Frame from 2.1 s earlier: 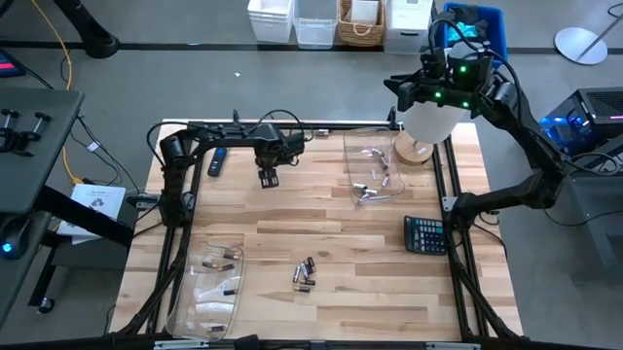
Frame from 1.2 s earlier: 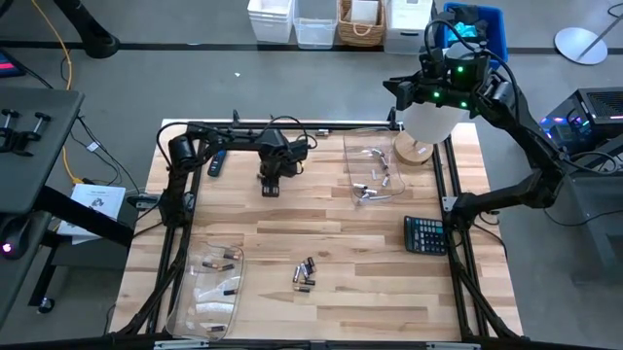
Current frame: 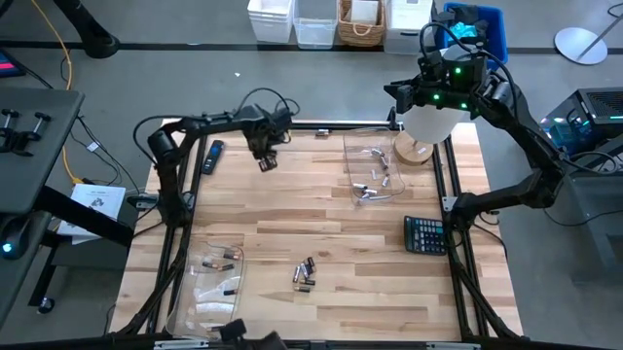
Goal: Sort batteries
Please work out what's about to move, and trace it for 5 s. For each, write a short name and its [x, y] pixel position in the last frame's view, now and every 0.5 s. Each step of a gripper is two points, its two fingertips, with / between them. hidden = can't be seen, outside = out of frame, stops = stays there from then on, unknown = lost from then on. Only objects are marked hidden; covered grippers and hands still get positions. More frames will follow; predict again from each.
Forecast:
robot's left gripper: [259, 154]/[260, 155] [261, 156]/[262, 167] [263, 162]/[263, 167] [263, 173]/[263, 174] [330, 181]/[330, 182] [358, 169]/[359, 177] [327, 171]/[331, 183] [277, 180]/[280, 191] [267, 169]/[269, 179] stops
robot's right gripper: [384, 88]/[390, 86] [378, 89]/[384, 86] [375, 90]/[381, 88] [381, 86]/[387, 84] [391, 79]/[395, 77] [391, 79]/[396, 76] [384, 105]/[387, 101] [344, 204]/[349, 198] [312, 284]/[318, 278] [312, 270]/[319, 265] [308, 259]/[316, 256]

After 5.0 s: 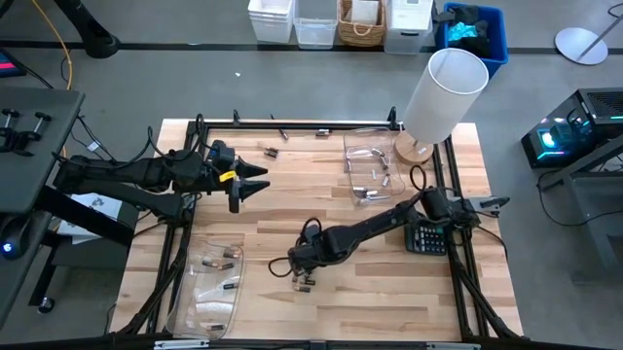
clear plastic tray: [206, 290] [206, 290] [206, 290] [206, 290] [206, 290] [206, 290] [206, 290] [214, 279] [226, 266] [237, 257] [237, 257]
robot's left gripper: [267, 171]/[269, 182] [266, 171]/[267, 183] [257, 206]/[257, 217] [257, 216]/[258, 227] [258, 216]/[259, 228] [242, 231]/[243, 243] [220, 254]/[220, 258] [244, 246]/[244, 247] [274, 236]/[274, 236] [244, 193]/[244, 193] [228, 177]/[228, 177]
robot's right gripper: [308, 259]/[316, 256] [311, 263]/[318, 259] [324, 254]/[324, 254] [322, 280]/[323, 271] [320, 283]/[318, 267] [325, 277]/[325, 275] [332, 251]/[332, 249] [331, 243]/[332, 240] [330, 243]/[330, 241] [273, 243]/[273, 240] [255, 242]/[260, 231]

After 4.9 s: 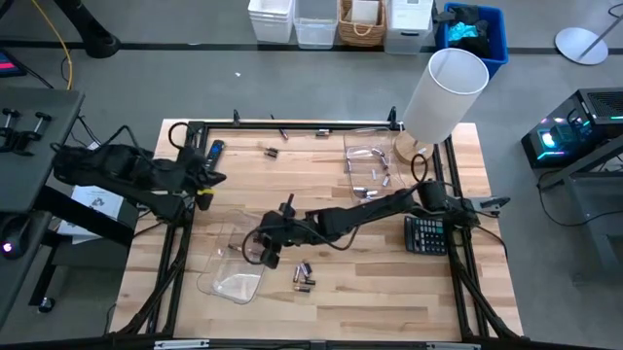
black and copper battery: [308, 267] hidden hidden hidden hidden hidden hidden hidden [250, 267] stops
robot's left gripper: [226, 177]/[226, 177] [233, 174]/[233, 174] [237, 172]/[237, 172] [239, 173]/[239, 173] [239, 173]/[239, 173] [239, 173]/[239, 173] [239, 172]/[239, 172] [239, 172]/[239, 172] [241, 171]/[241, 171] stops
robot's right gripper: [255, 239]/[258, 233] [299, 259]/[308, 245] [303, 262]/[313, 255] [304, 262]/[315, 257] [315, 268]/[325, 264] [323, 266]/[325, 265] [252, 238]/[253, 237] [257, 246]/[267, 234] [304, 278]/[315, 265] [310, 272]/[317, 263] [351, 211]/[352, 211]

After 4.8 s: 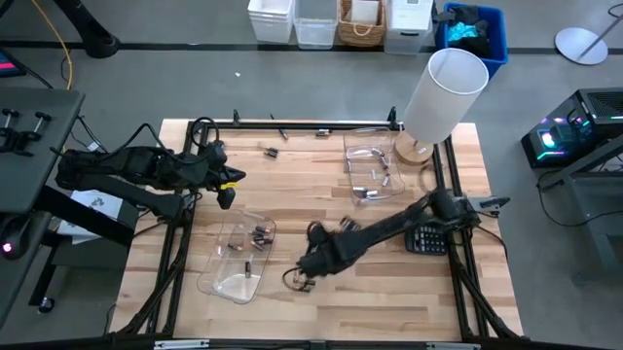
silver battery: hidden [311, 253] [309, 252] [309, 252] hidden hidden hidden hidden hidden [381, 182] [381, 182]
robot's left gripper: [245, 173]/[245, 173] [245, 173]/[245, 173] [245, 174]/[245, 174] [245, 174]/[245, 174] [245, 174]/[245, 174] [245, 173]/[245, 173] [245, 174]/[245, 174] [251, 177]/[251, 177] [258, 187]/[258, 187] [263, 183]/[263, 183] [262, 183]/[262, 183]
robot's right gripper: [330, 243]/[331, 243] [379, 184]/[380, 184] [338, 189]/[347, 187] [307, 254]/[306, 242] [307, 254]/[300, 244] [320, 246]/[319, 244] [359, 180]/[361, 178] [362, 185]/[373, 177] [322, 266]/[315, 250] [302, 274]/[291, 263] [302, 274]/[293, 268]

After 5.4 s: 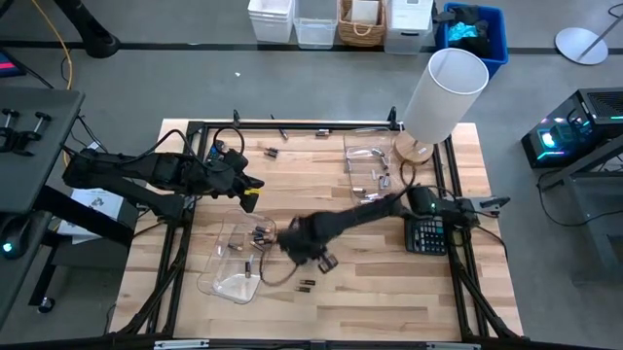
black and copper battery: [308, 282] [308, 282] hidden hidden hidden hidden hidden hidden hidden [259, 262] [260, 261]
robot's left gripper: [263, 182]/[263, 182] [263, 184]/[263, 184] [263, 183]/[263, 183] [264, 184]/[264, 184] [264, 188]/[264, 188] [264, 188]/[264, 188] [264, 188]/[264, 188] [254, 172]/[254, 172] [254, 166]/[254, 166] [264, 173]/[264, 173] [275, 195]/[278, 204]
robot's right gripper: [310, 252]/[309, 250] [356, 177]/[356, 175] [371, 182]/[378, 175] [333, 252]/[333, 237] [310, 286]/[308, 271] [310, 286]/[310, 273] [311, 271]/[311, 268] [259, 241]/[259, 239] [266, 251]/[266, 232] [314, 281]/[310, 263] [302, 293]/[303, 274]

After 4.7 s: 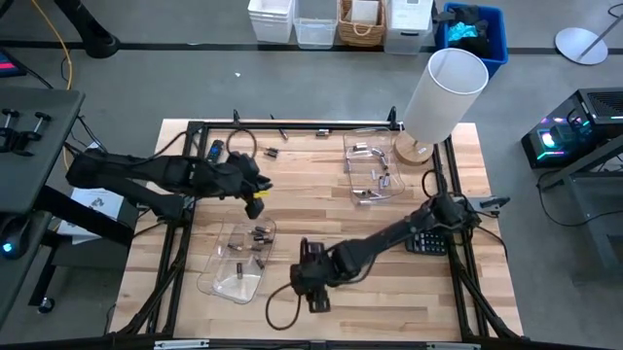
robot's left gripper: [269, 180]/[271, 183] [273, 201]/[275, 213] [254, 225]/[257, 236] [251, 224]/[255, 235] [253, 211]/[258, 220] [253, 191]/[259, 198] [255, 179]/[261, 185] [259, 155]/[265, 161] [263, 155]/[268, 161] [268, 151]/[272, 158] [268, 157]/[271, 165]
robot's right gripper: [305, 291]/[304, 273] [302, 293]/[304, 274] [309, 295]/[308, 279] [302, 294]/[302, 286] [294, 276]/[294, 273] [267, 251]/[267, 249] [265, 255]/[263, 236] [292, 208]/[295, 190] [304, 181]/[315, 166] stops

